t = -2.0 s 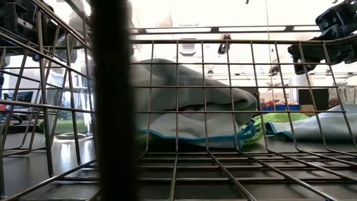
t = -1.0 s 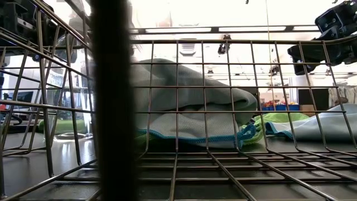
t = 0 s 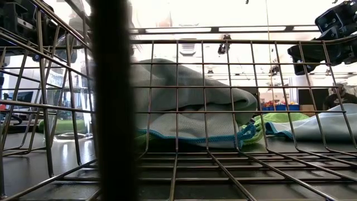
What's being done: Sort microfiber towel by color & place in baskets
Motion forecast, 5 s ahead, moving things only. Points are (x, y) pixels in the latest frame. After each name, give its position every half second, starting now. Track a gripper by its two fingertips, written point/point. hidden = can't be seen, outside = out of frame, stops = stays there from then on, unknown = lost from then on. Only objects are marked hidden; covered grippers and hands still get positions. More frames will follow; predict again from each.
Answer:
left gripper: (74, 51)/(70, 54) (74, 51)/(70, 54) (74, 51)/(70, 54) (74, 51)/(70, 54) (74, 51)/(70, 54) (74, 51)/(70, 54) (74, 51)/(71, 53) (74, 50)/(71, 52) (77, 42)/(73, 45) (81, 36)/(76, 39) (81, 35)/(77, 37)
right gripper: (287, 50)/(290, 53) (287, 50)/(290, 53) (287, 50)/(290, 53) (287, 49)/(290, 52) (287, 46)/(289, 49) (286, 42)/(289, 46) (283, 44)/(286, 47) (281, 46)/(283, 49) (280, 46)/(282, 49) (280, 38)/(283, 41) (281, 35)/(283, 38)

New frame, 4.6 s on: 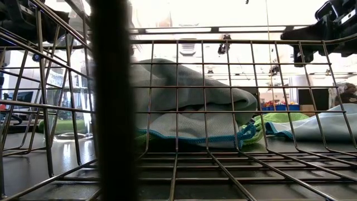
left gripper: (81, 35)/(77, 37) (81, 35)/(77, 37) (81, 35)/(77, 37) (81, 35)/(77, 37) (81, 35)/(77, 37) (81, 35)/(77, 37) (81, 35)/(77, 37) (82, 34)/(77, 37) (82, 34)/(78, 36) (87, 13)/(81, 17) outside
right gripper: (281, 36)/(283, 39) (281, 34)/(283, 38) (281, 34)/(283, 37) (281, 34)/(283, 37) (281, 34)/(283, 37) (281, 34)/(283, 37) (281, 34)/(283, 37) (280, 34)/(282, 37) (276, 36)/(278, 40) (276, 21)/(278, 25) (267, 25)/(269, 29)

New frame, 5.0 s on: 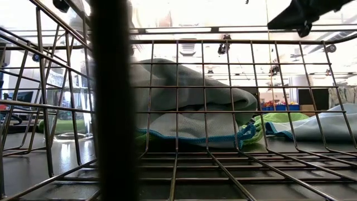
green microfiber towel: (274, 122) (274, 122) (274, 122) (274, 122) (274, 122) (274, 122) (274, 122) (274, 123) (274, 123) (272, 119) (260, 101)
right gripper: (267, 25)/(269, 29) (268, 51)/(271, 54) (273, 70)/(276, 72) (280, 84)/(283, 85) (288, 99)/(290, 99) (286, 107)/(288, 107) (277, 120)/(281, 119) (274, 126)/(277, 125) (274, 126)/(277, 126) (272, 118)/(274, 118) (260, 82)/(263, 83)

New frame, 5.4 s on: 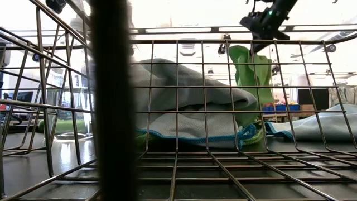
green microfiber towel: (251, 87) (237, 75) (228, 47) (209, 31) (191, 15) (180, 7) (186, 47) (194, 75) (212, 84) (240, 98) (251, 103)
right gripper: (251, 54)/(254, 54) (234, 36)/(237, 38) (224, 1)/(228, 3) outside outside outside outside outside outside outside outside

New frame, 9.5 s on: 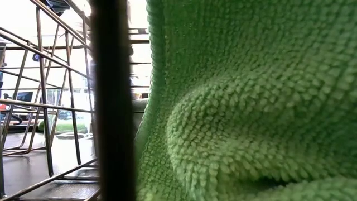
light blue microfiber towel: hidden (162, 78) (157, 69) (152, 60) (151, 49) (152, 47) (153, 50) (154, 53) (159, 57) (162, 60) (163, 61)
left gripper: outside outside outside (120, 14)/(114, 17) (122, 14)/(116, 17) (126, 14)/(119, 17) (133, 16)/(124, 21) (137, 18)/(128, 24) (143, 21)/(135, 24) (152, 23)/(144, 24) (157, 23)/(149, 25)

